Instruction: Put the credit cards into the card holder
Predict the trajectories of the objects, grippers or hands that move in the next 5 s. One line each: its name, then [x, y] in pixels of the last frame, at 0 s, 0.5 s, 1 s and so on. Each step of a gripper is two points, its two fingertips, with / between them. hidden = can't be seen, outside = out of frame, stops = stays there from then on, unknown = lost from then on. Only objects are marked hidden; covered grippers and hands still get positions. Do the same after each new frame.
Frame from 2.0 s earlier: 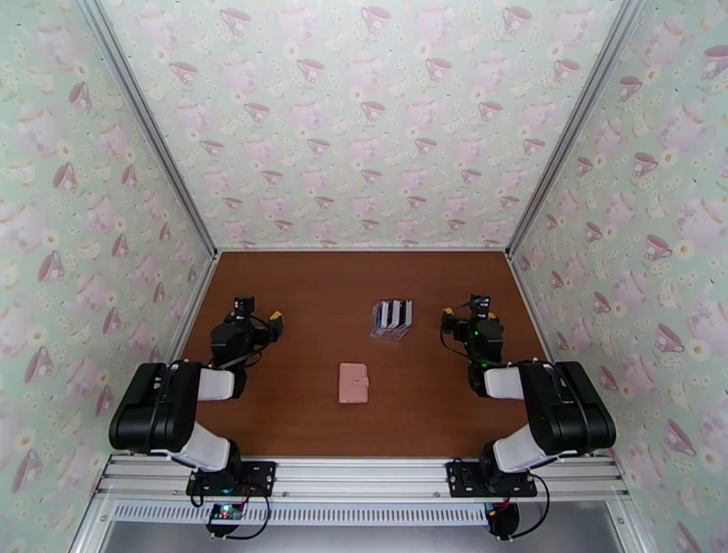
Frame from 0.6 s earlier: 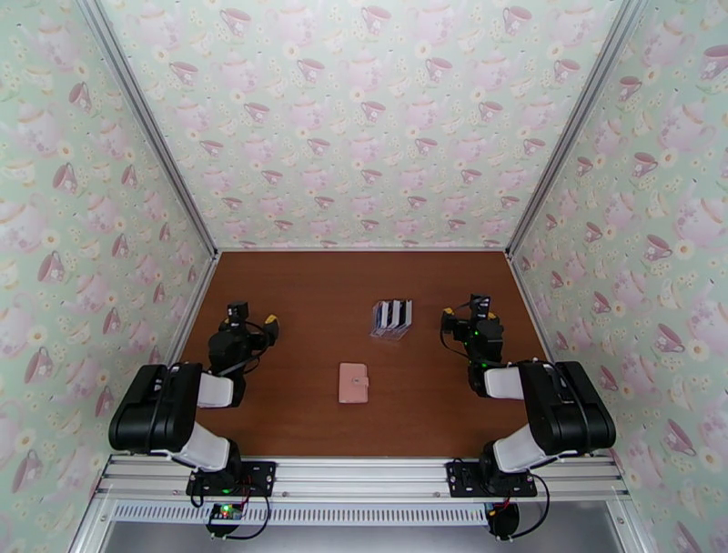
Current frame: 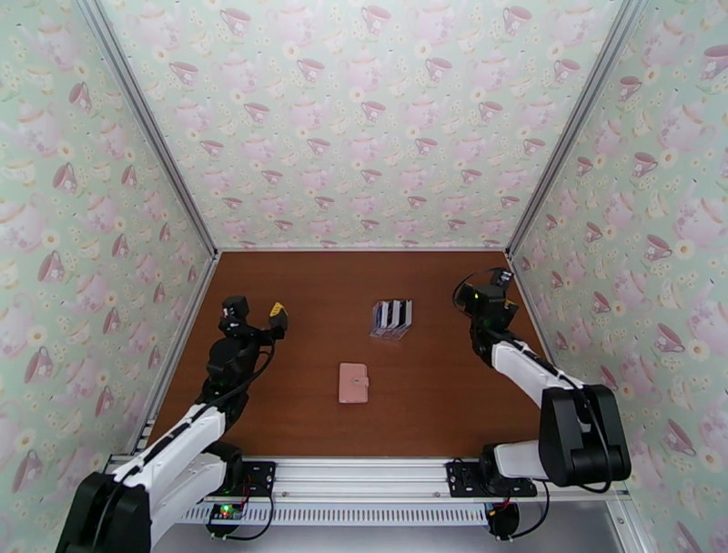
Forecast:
left gripper: [280, 304]/[233, 306] [308, 294]/[271, 300] [332, 328]/[313, 330] [336, 356]/[324, 357] [340, 385]/[336, 383] [339, 388]/[334, 387] [338, 390]/[333, 389] [342, 388]/[337, 387] stops
right gripper: [465, 286]/[513, 304] [411, 307]/[457, 315] [373, 339]/[397, 349] [362, 358]/[380, 368] [351, 377]/[364, 386] [348, 380]/[362, 387] [347, 381]/[361, 387] [349, 382]/[362, 387] [350, 382]/[362, 387] [358, 380]/[367, 385] [371, 386]/[380, 389]

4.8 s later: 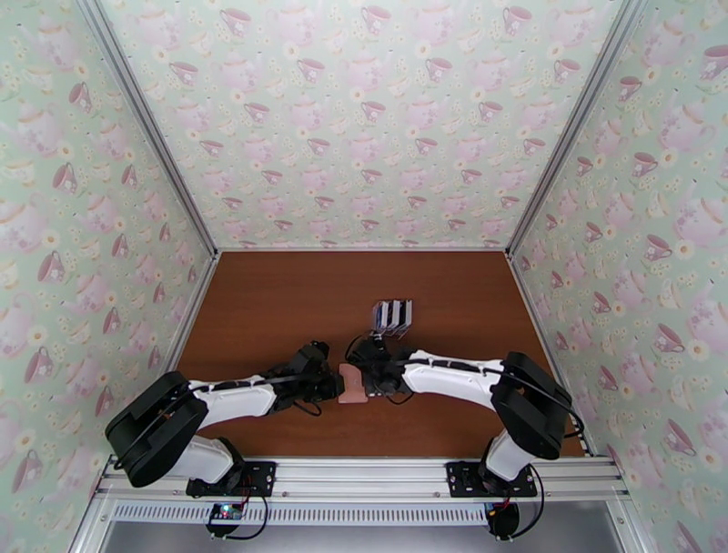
left gripper: [344, 387]/[339, 386] [345, 386]/[340, 385] [345, 385]/[341, 384] [346, 385]/[341, 384] [344, 384]/[340, 383] [342, 383]/[337, 382] [341, 382]/[336, 380] [340, 380]/[336, 379] [341, 379]/[336, 378] [337, 375]/[333, 374] [333, 373]/[328, 372]
right gripper: [367, 387]/[377, 390] [377, 385]/[386, 388] [371, 380]/[380, 385] [366, 375]/[374, 382] [362, 373]/[369, 381] [359, 375]/[363, 382] [357, 376]/[361, 383] [356, 377]/[361, 383] [355, 376]/[360, 383] [351, 371]/[355, 379] [346, 367]/[351, 375]

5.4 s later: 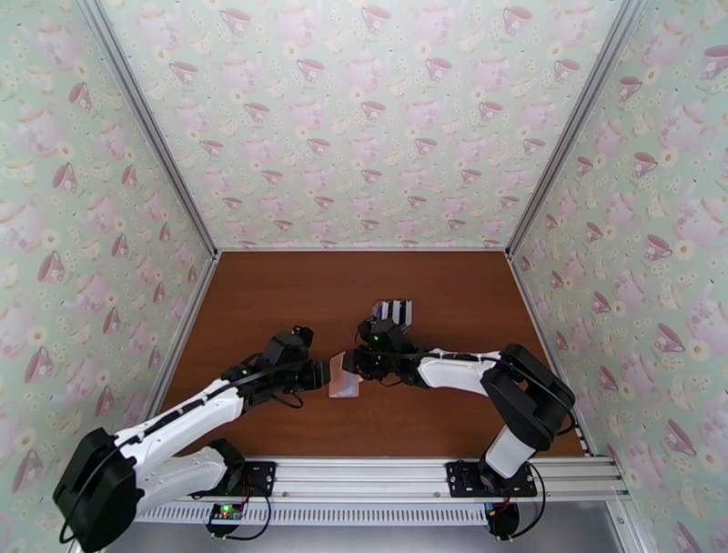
left gripper: [330, 375]/[325, 374] [331, 378]/[326, 377] [330, 380]/[326, 379] [326, 384]/[322, 383] [320, 390]/[315, 389] [325, 388]/[321, 387] [324, 385]/[319, 384] [322, 381]/[318, 380] [324, 381]/[319, 380] stops
right gripper: [342, 364]/[347, 371] [334, 360]/[338, 367] [328, 360]/[333, 367] [327, 362]/[332, 369] [326, 366]/[331, 373] [325, 368]/[330, 374] [329, 368]/[333, 375] [332, 369]/[337, 376] stops

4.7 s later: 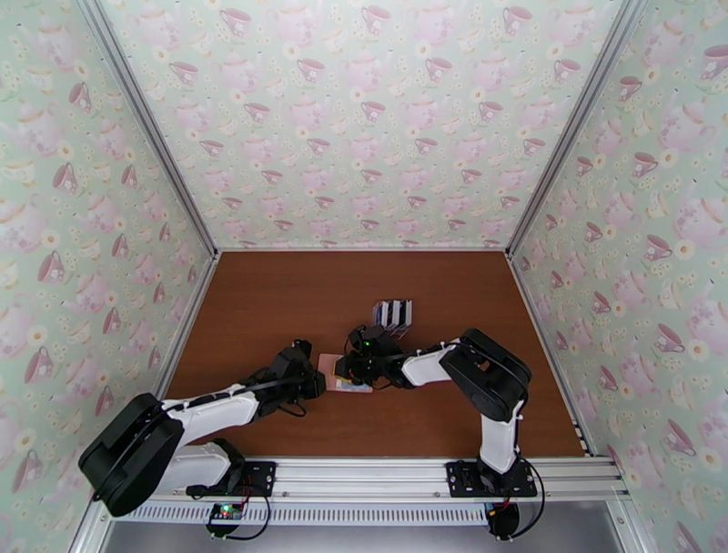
left gripper: [325, 385]/[321, 383] [331, 383]/[326, 382] [333, 382]/[328, 381] [334, 381]/[330, 380] [334, 380]/[330, 379] [335, 380]/[331, 379] [337, 379]/[332, 378] stops
right gripper: [334, 371]/[339, 378] [339, 366]/[344, 373] [348, 363]/[352, 369] [356, 360]/[361, 365] [356, 360]/[361, 365] [357, 360]/[361, 365] [354, 360]/[358, 365] [349, 361]/[354, 366] [347, 362]/[351, 368] stops

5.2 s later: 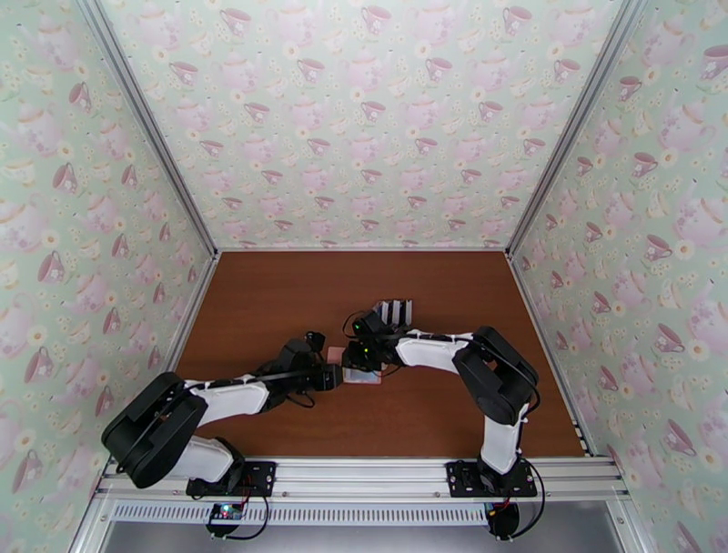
left gripper: [342, 378]/[338, 377] [340, 377]/[335, 376] [337, 377]/[333, 375] [336, 377]/[331, 375] [337, 378]/[333, 376] [338, 375]/[333, 374] [340, 365]/[336, 364] [354, 337]/[349, 336] [378, 316]/[373, 314] stops
right gripper: [341, 362]/[346, 368] [341, 360]/[346, 365] [342, 358]/[347, 364] [344, 356]/[349, 363] [343, 361]/[347, 368] [342, 363]/[347, 370] [341, 356]/[346, 363] [367, 328]/[372, 335] [395, 315]/[399, 323] stops

